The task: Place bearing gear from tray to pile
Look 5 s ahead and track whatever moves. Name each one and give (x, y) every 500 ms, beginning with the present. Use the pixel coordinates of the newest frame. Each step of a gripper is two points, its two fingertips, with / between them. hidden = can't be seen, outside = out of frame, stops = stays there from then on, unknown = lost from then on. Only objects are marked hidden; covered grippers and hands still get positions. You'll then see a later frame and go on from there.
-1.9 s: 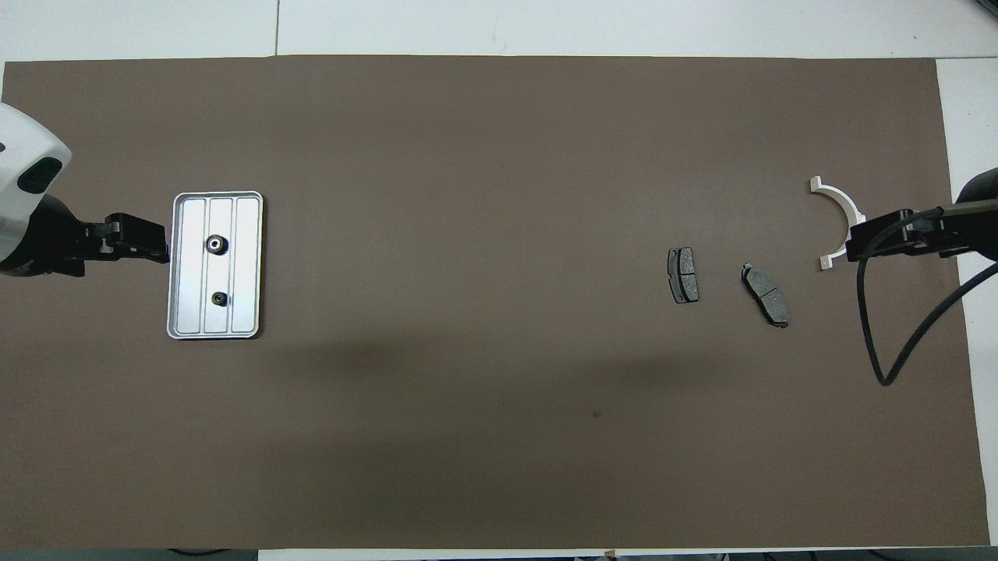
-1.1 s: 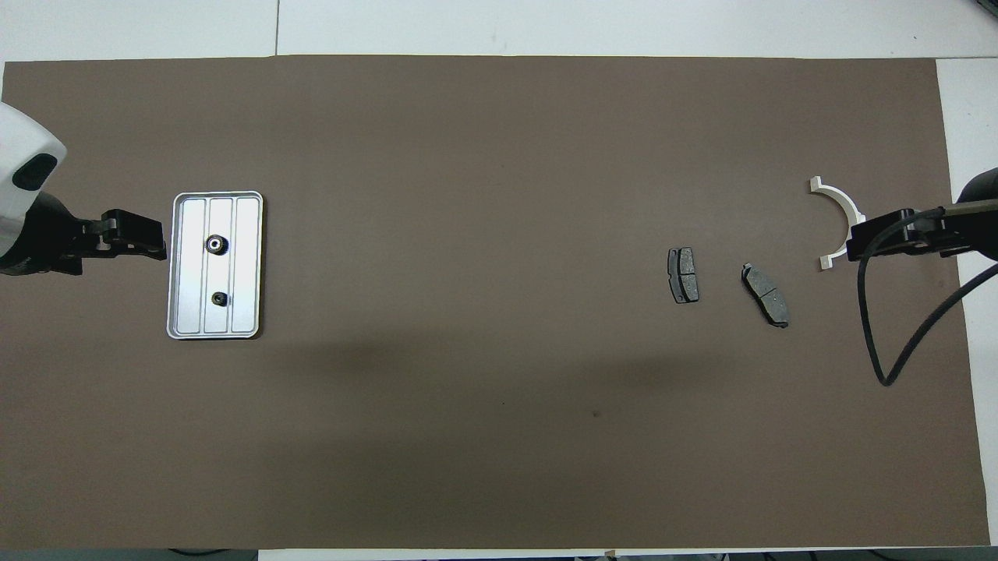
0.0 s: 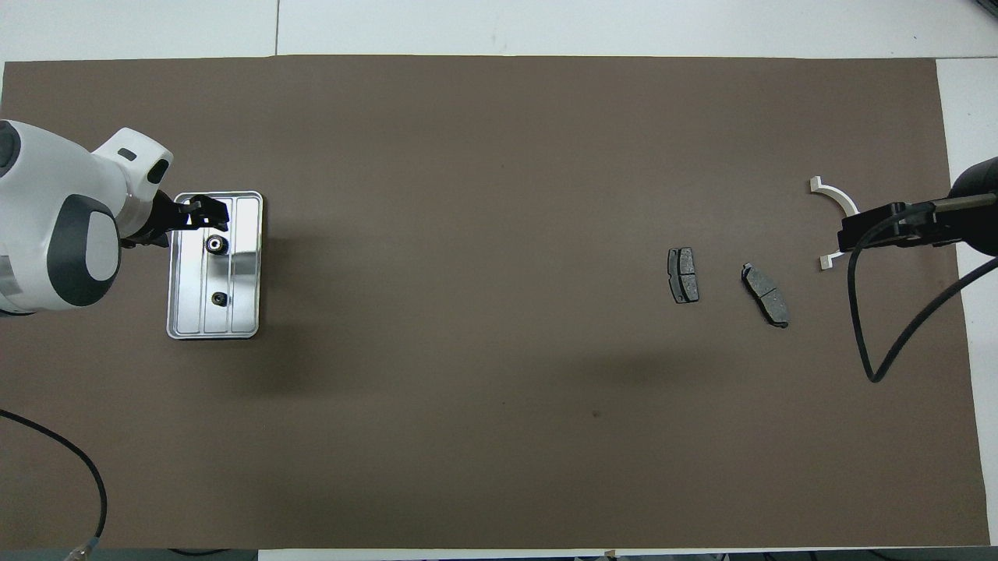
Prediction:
larger black bearing gear with silver centre: (217, 245) (217, 245) (217, 245) (220, 241) (307, 222) hidden (410, 259) (410, 259) (410, 259) (410, 259) hidden
robot's left gripper: (220, 223)/(164, 238) (229, 239)/(185, 251) (232, 235)/(191, 246) (225, 241)/(206, 247) (316, 214)/(298, 225) (420, 245)/(404, 257) (418, 241)/(387, 265) (308, 261)/(252, 282) (230, 282)/(178, 290) (230, 287)/(184, 295) (235, 290)/(196, 297)
robot's right gripper: (934, 236)/(846, 241) (938, 235)/(849, 240) (942, 236)/(852, 242) (940, 240)/(851, 245) (938, 243)/(849, 249) (937, 244)/(849, 250) (912, 253)/(826, 256) (751, 277)/(676, 259) (572, 291)/(516, 263) (488, 284)/(439, 259) (460, 287)/(411, 264)

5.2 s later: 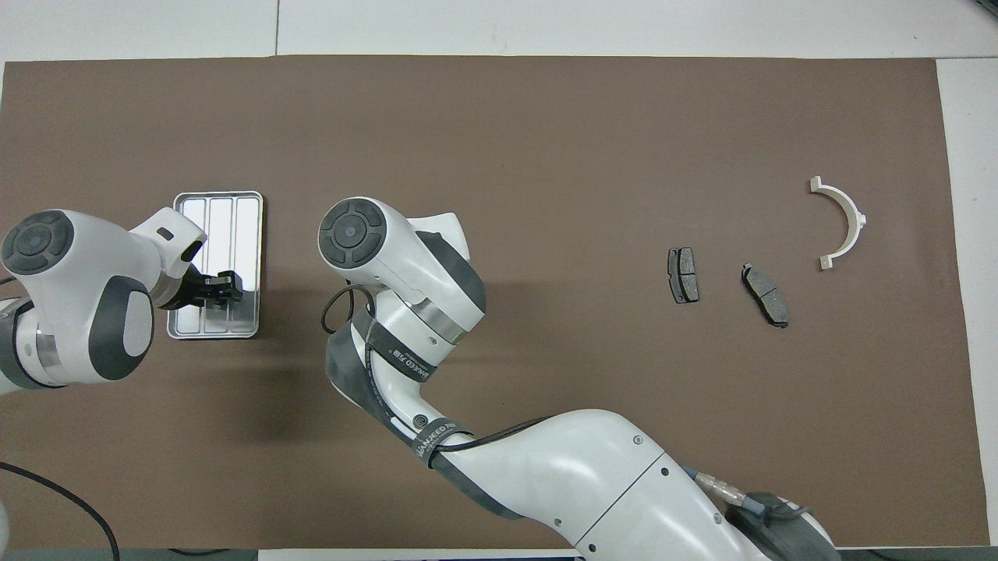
smaller black bearing gear: (220, 298) (220, 298) (221, 301) (189, 276) (192, 275) (199, 268) (218, 261) (251, 251) hidden hidden (438, 268)
robot's left gripper: (234, 292)/(200, 298) (233, 293)/(202, 299) (224, 298)/(210, 301) (195, 273)/(180, 277) (197, 273)/(182, 277) (203, 264)/(189, 269) (220, 258)/(205, 264) (292, 244)/(278, 250) (427, 242)/(415, 249) (443, 257)/(431, 263) (449, 254)/(417, 273)
robot's right gripper: (452, 288)/(405, 264) (438, 279)/(390, 255) (439, 281)/(393, 259) (432, 277)/(396, 259) (419, 270)/(404, 262) (419, 270)/(404, 262) (438, 264)/(422, 256) (573, 202)/(551, 198) (750, 145)/(727, 147) (757, 151)/(738, 154) (754, 177)/(737, 179)

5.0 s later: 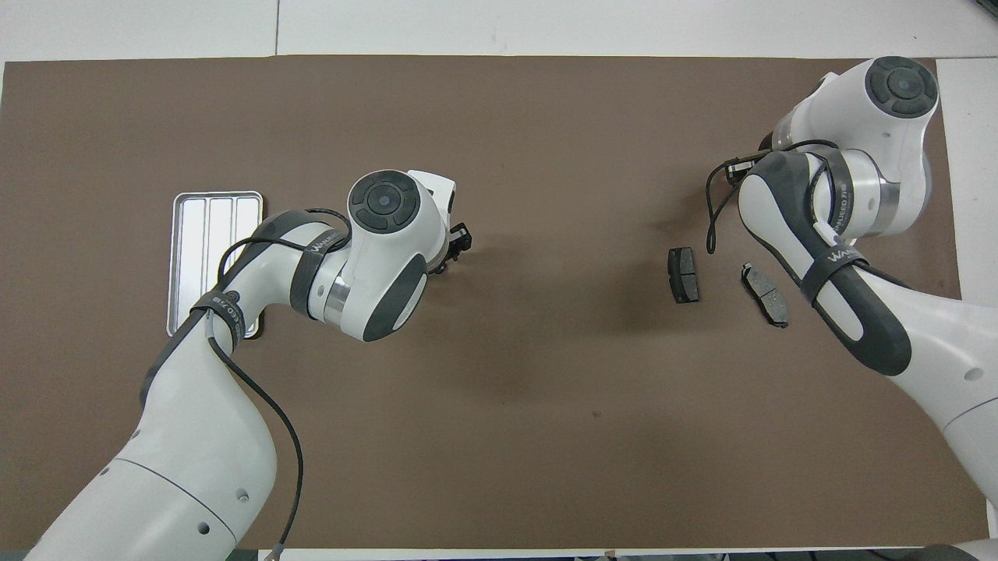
robot's left gripper: (449, 252)/(413, 272) (292, 216)/(234, 247) (158, 251)/(85, 278) (153, 261)/(80, 286) (162, 262)/(89, 285) (158, 260)/(84, 283) (140, 265)/(60, 290) (141, 258)/(59, 280) (135, 252)/(53, 260) (144, 248)/(61, 253) (145, 246)/(61, 250)
robot's right gripper: (754, 177)/(736, 180) (748, 180)/(731, 182) (757, 177)/(720, 183) (654, 206)/(594, 198) (505, 285)/(448, 266) (473, 284)/(423, 266) (469, 276)/(420, 258) (464, 271)/(428, 257) (449, 263)/(437, 259) (515, 229)/(502, 226) (683, 157)/(668, 159)

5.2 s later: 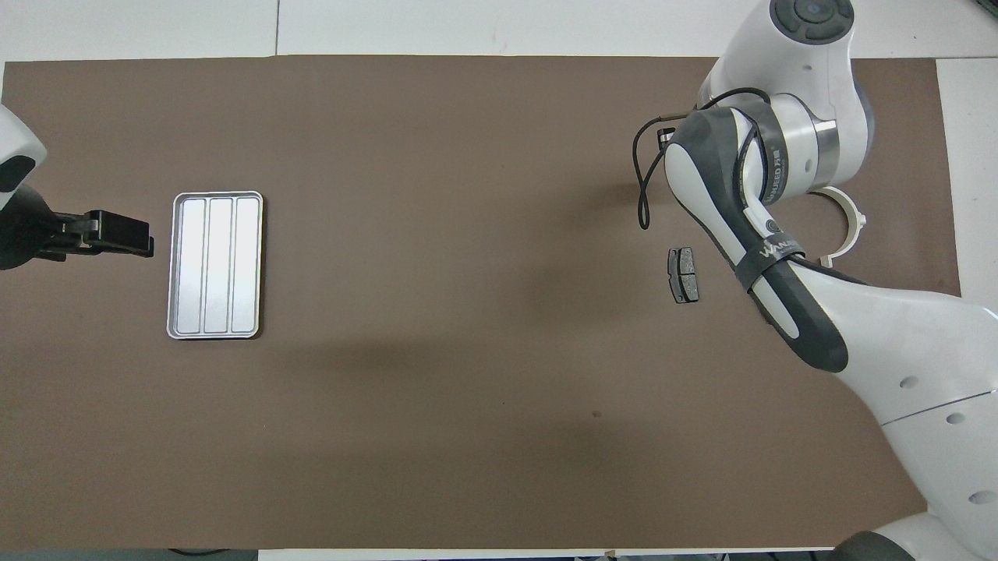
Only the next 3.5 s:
robot's right gripper: (697, 159)/(683, 160) (704, 178)/(691, 180) (710, 179)/(679, 184) (731, 170)/(677, 177) (752, 160)/(695, 167) (852, 179)/(778, 185) (942, 246)/(850, 255) (940, 259)/(849, 267)

